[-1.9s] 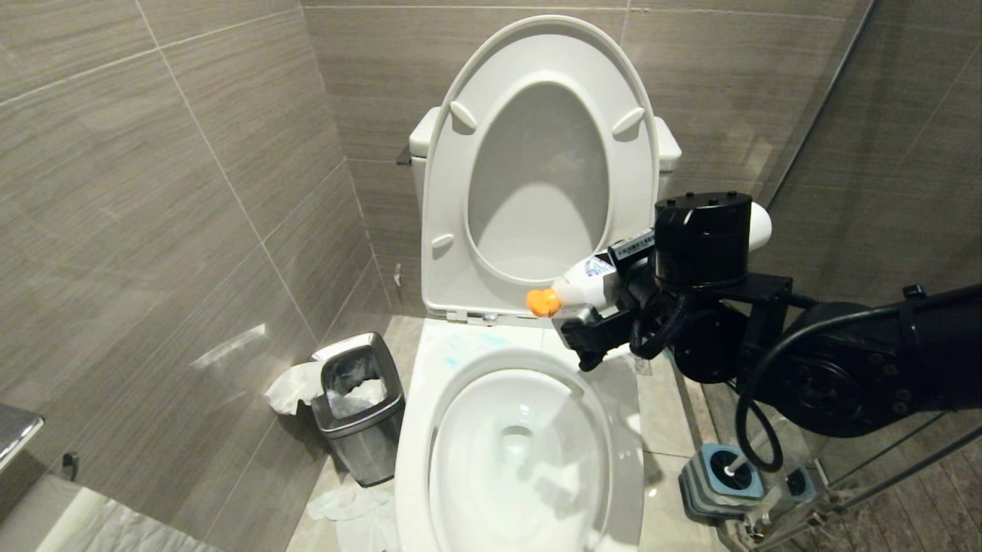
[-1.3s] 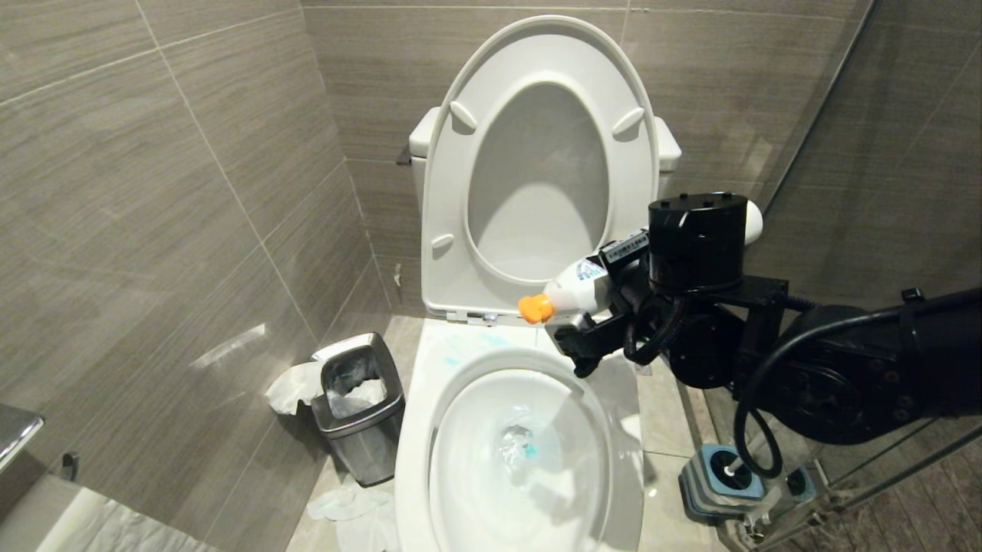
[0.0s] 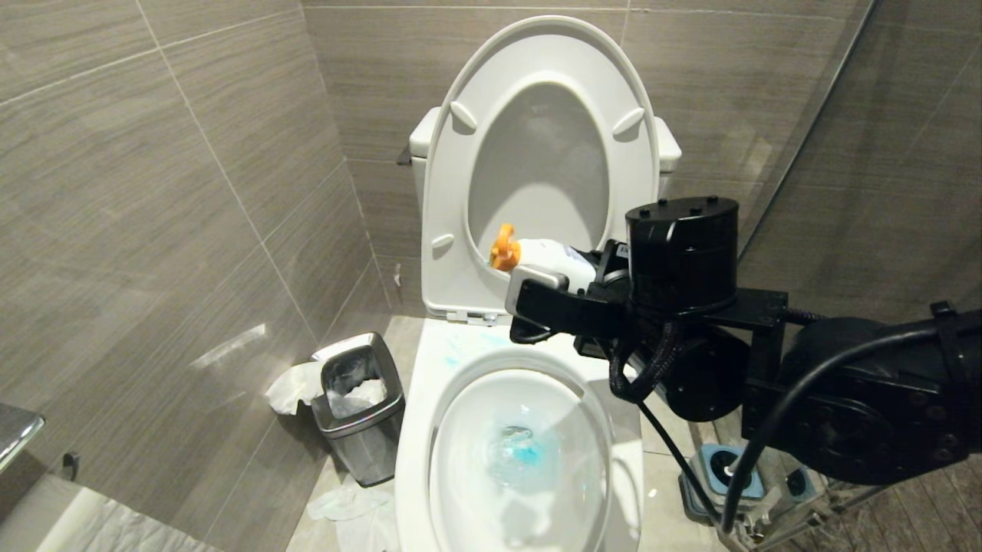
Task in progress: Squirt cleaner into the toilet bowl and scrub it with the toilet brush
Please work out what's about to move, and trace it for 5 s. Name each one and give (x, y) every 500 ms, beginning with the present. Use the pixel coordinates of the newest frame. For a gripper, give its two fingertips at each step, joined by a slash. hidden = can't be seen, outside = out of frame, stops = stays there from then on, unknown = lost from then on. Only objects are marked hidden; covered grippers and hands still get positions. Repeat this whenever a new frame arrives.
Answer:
white cleaner bottle with orange cap: (617, 285) (651, 284) (710, 254) (775, 250) (775, 262) (749, 279) (727, 284) (708, 287) (702, 283) (704, 270) hidden
toilet brush with white handle and dark bristles: (759, 440) (759, 440) (759, 440) (759, 440) (759, 440) (761, 439) (773, 427) (788, 414) (811, 402) (842, 390) (876, 383)
robot's right gripper: (583, 291)/(596, 252) (608, 300)/(635, 263) (675, 238)/(715, 226) (745, 227)/(784, 227) (752, 243)/(791, 243) (735, 261)/(768, 262) (702, 278)/(730, 276) (694, 270)/(720, 265) (685, 266)/(711, 262) (673, 247)/(698, 243) (658, 229)/(684, 226)

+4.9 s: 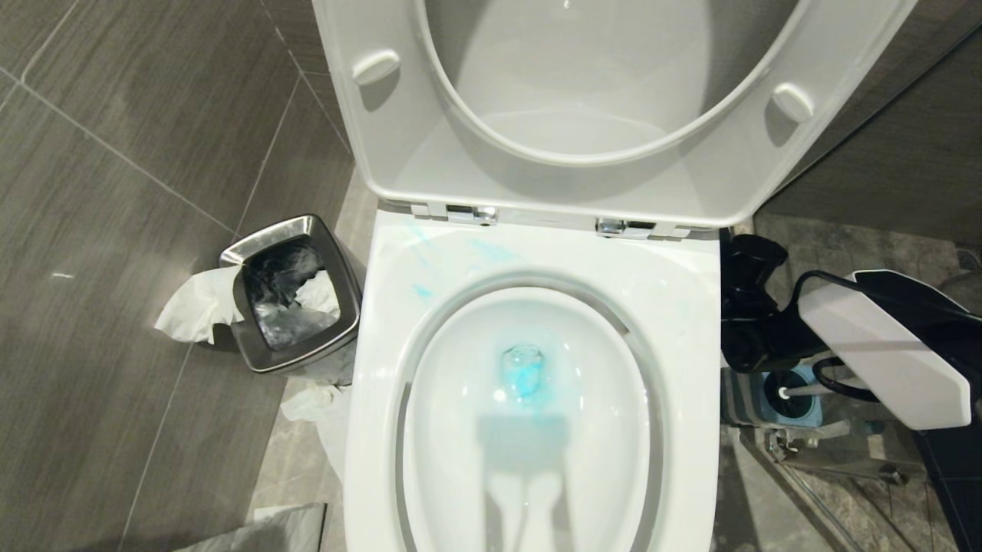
toilet brush with white handle and dark bristles: (873, 383) (895, 379) (901, 377) (906, 375) stops
robot's right gripper: (659, 233)/(685, 229) (657, 214)/(682, 211) (659, 199)/(685, 196) (659, 196)/(685, 193) (657, 205)/(683, 203) (658, 208)/(684, 206) (658, 217)/(684, 215) (657, 219)/(683, 217) (651, 216)/(695, 214) (650, 230)/(703, 226) (673, 246)/(734, 242)

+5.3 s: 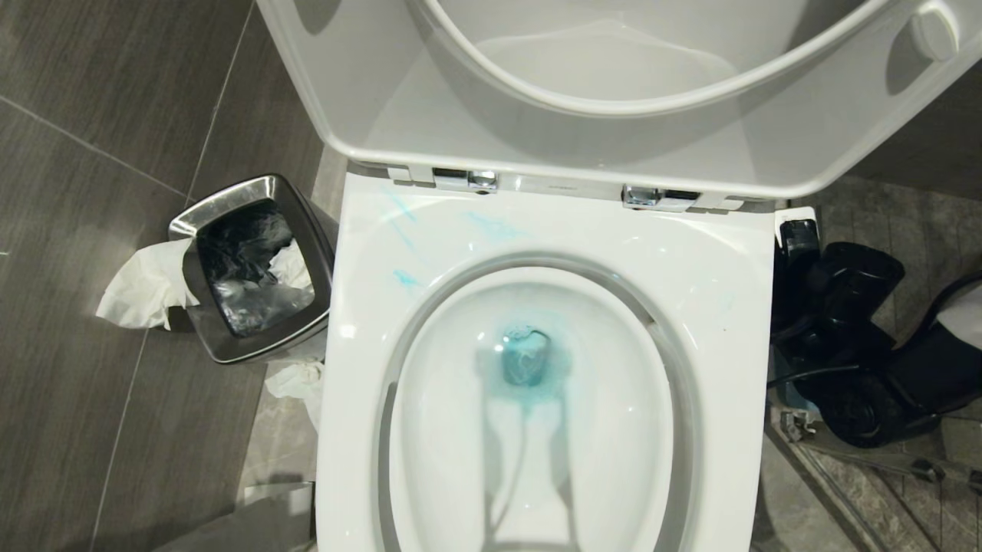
robot's right gripper: (711, 247)/(750, 244) (793, 249)/(794, 249) (890, 217)/(892, 217) outside outside outside outside (965, 504)/(967, 503) (960, 454)/(961, 454) (902, 444)/(956, 445) (888, 414)/(975, 420)

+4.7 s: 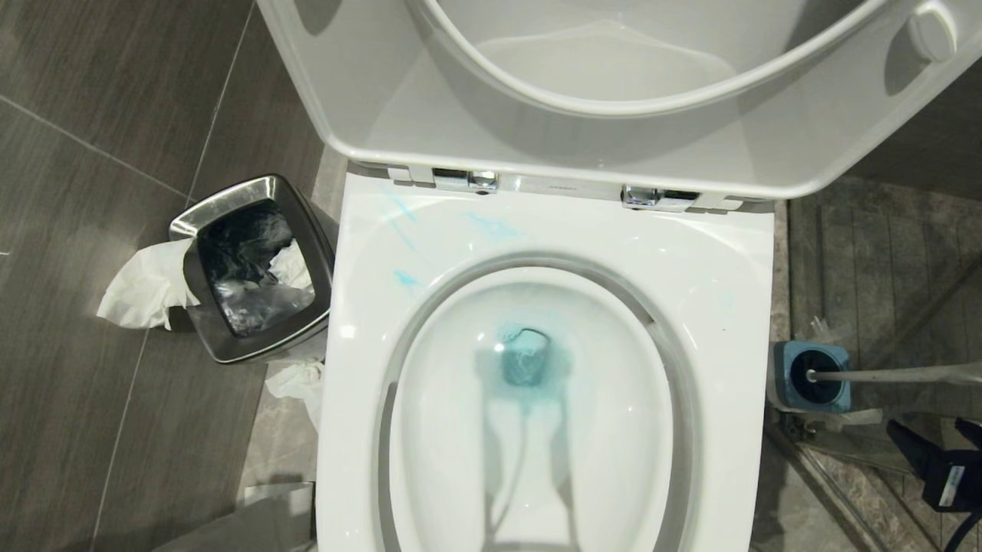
toilet brush with white handle and dark bristles: (908, 374) (908, 374) (908, 374) (908, 374) (908, 373) (908, 368) (908, 363) (908, 359) (911, 347) (916, 347) (925, 354)
robot's right gripper: (894, 431)/(962, 432) (890, 409)/outside (880, 403)/(978, 411) (883, 376)/(976, 382) (885, 369)/(979, 376) (881, 347)/(974, 352) (879, 342)/(972, 346) (885, 335)/(974, 339) (919, 330)/(943, 331) (930, 332)/(944, 333) (964, 338)/(980, 340)

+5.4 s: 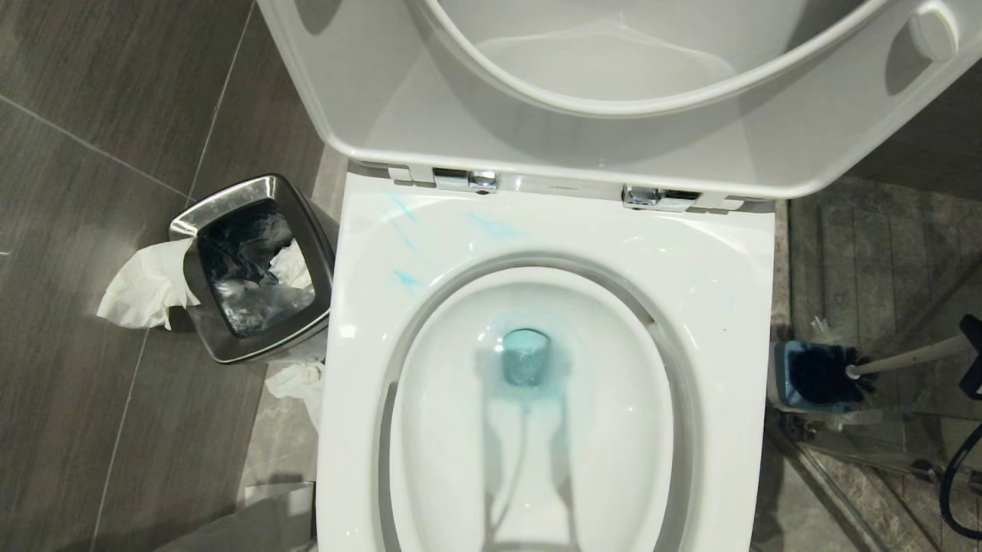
white cleaner bottle with orange cap: hidden hidden hidden hidden hidden hidden hidden hidden hidden (638, 314) (630, 338)
toilet brush with white handle and dark bristles: (936, 351) (953, 344) (944, 300) (936, 261) (957, 242) (972, 248) (975, 251) (971, 263) (942, 250) (899, 251) (827, 230)
robot's right gripper: (979, 327)/outside outside outside outside outside outside outside outside outside outside (897, 124)/(913, 126)

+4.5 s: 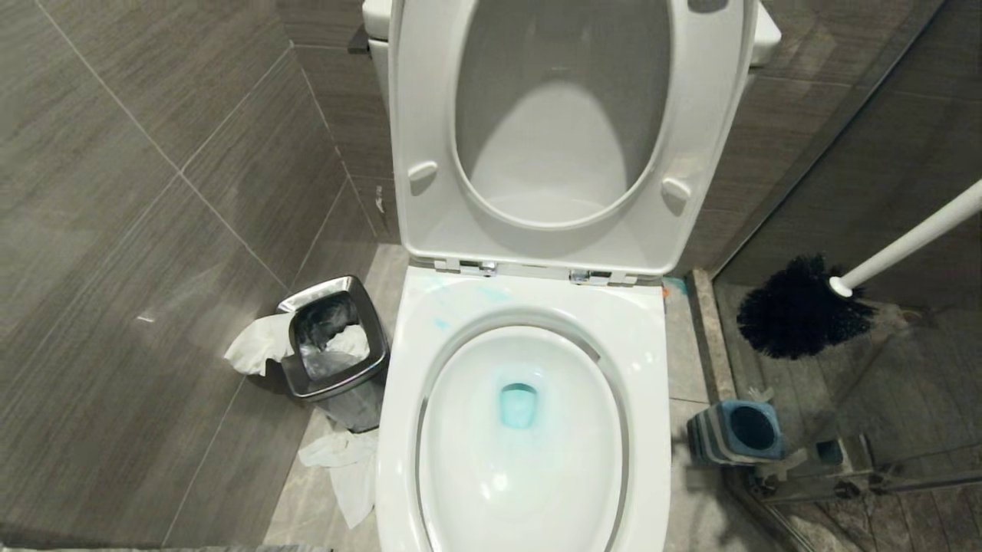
white cleaner bottle with orange cap: (638, 314) (629, 340) (621, 362) (617, 376) (617, 379) (617, 379) hidden hidden (617, 379) hidden hidden
toilet brush with white handle and dark bristles: (896, 251) (822, 228) (729, 225) (639, 259) (574, 304) (548, 354) (531, 387) (521, 400) (534, 350) (529, 366) (524, 382)
robot's right gripper: outside (885, 126)/(900, 128) (738, 167)/(753, 168) (640, 217)/(654, 218) (573, 263)/(584, 263) (548, 311)/(558, 310) (532, 344)/(541, 343) (525, 360)/(533, 358) (532, 307)/(542, 305) (524, 321)/(534, 320) (515, 344)/(523, 343)

